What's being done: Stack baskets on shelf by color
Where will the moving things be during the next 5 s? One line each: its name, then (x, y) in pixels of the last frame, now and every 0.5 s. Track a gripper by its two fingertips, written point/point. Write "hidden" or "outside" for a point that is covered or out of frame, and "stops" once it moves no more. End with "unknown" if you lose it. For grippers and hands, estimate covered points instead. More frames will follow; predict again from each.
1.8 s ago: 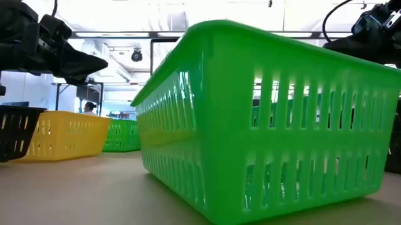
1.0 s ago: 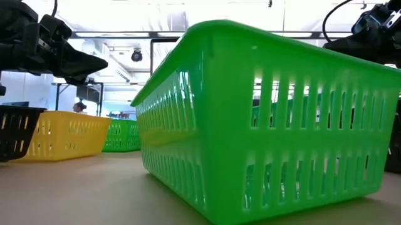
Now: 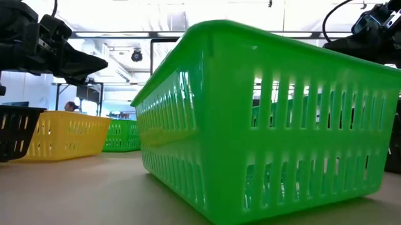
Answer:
robot's left gripper: (106, 72)/(105, 71) (111, 75)/(111, 76) (120, 17)/(120, 14) outside (114, 89)/(118, 89) (117, 122)/(129, 122) (126, 131)/(126, 131) (149, 88)/(149, 88) (178, 107)/(178, 107) (190, 115)/(190, 115) (187, 116)/(194, 113)

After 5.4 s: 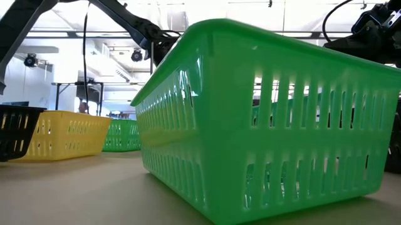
robot's left gripper: (188, 112)/(193, 110) (187, 111)/(189, 110) (197, 100)/(199, 99) (191, 109)/(193, 109) (183, 102)/(185, 101) (185, 115)/(194, 111) (189, 110)/(195, 108) (195, 116)/(201, 113) (199, 104)/(204, 101) (195, 114)/(204, 110) (197, 116)/(199, 115)

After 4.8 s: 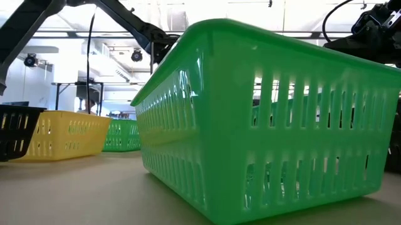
robot's left gripper: (196, 116)/(200, 114) (197, 115)/(197, 115) (184, 103)/(184, 103) (186, 111)/(186, 111) (185, 113)/(189, 111) (182, 102)/(191, 98) (175, 56)/(182, 51) (165, 53)/(172, 46) (163, 55)/(170, 49) (161, 59)/(166, 55) (163, 58)/(166, 55)
robot's right gripper: (324, 64)/(324, 64) (324, 64)/(324, 64) (324, 64)/(324, 64) (324, 64)/(324, 64) (324, 64)/(324, 64) (324, 64)/(324, 64) (324, 63)/(324, 63) (323, 60)/(323, 60) outside (312, 56)/(312, 56) (365, 94)/(384, 96)

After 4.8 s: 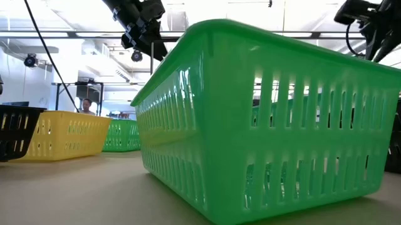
robot's left gripper: (162, 59)/(166, 56) (167, 55)/(170, 51) (167, 55)/(170, 51) (168, 54)/(170, 50) (162, 35)/(164, 30) (156, 26)/(158, 21) stops
robot's right gripper: (368, 78)/(372, 79) (364, 115)/(392, 116) (348, 127)/(368, 128) (342, 145)/(348, 145) (312, 98)/(312, 98) (244, 120)/(244, 120) (237, 121)/(237, 121) (240, 123)/(243, 124) (253, 85)/(265, 88) (301, 17)/(309, 29) outside

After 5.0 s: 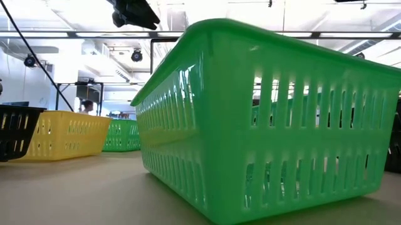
yellow plastic basket: hidden hidden hidden hidden hidden hidden hidden hidden (381, 73) (317, 80) (254, 86)
robot's left gripper: (156, 28)/(159, 22) (152, 27)/(155, 18) (136, 26)/(138, 16) (137, 24)/(137, 14) (139, 24)/(138, 15) (149, 21)/(150, 12) (163, 30)/(165, 20) (165, 20)/(168, 11) outside outside outside
robot's right gripper: outside outside outside outside outside outside outside outside outside (307, 56)/(307, 56) (259, 86)/(259, 86)

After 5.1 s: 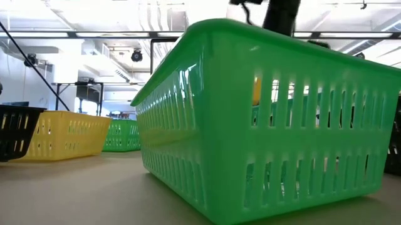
black plastic basket: (383, 134) (383, 134) (383, 134) (383, 134) (383, 134) (383, 134) (383, 134) (390, 109) hidden hidden hidden
yellow plastic basket: (241, 88) (232, 97) (229, 103) (229, 106) stops
robot's left gripper: outside outside outside outside (149, 2)/outside (155, 22)/(159, 13) (160, 34)/(164, 25) (157, 27)/(161, 17) (160, 5)/outside outside outside
robot's right gripper: (254, 93)/(254, 93) (245, 107)/(245, 107) (248, 108)/(258, 111) (273, 60)/(286, 63) (309, 72)/(317, 73) (342, 45)/(335, 67) (374, 109)/(354, 116) (389, 124)/(389, 124) (393, 20)/(393, 20) (258, 56)/(258, 56) (227, 95)/(227, 95)

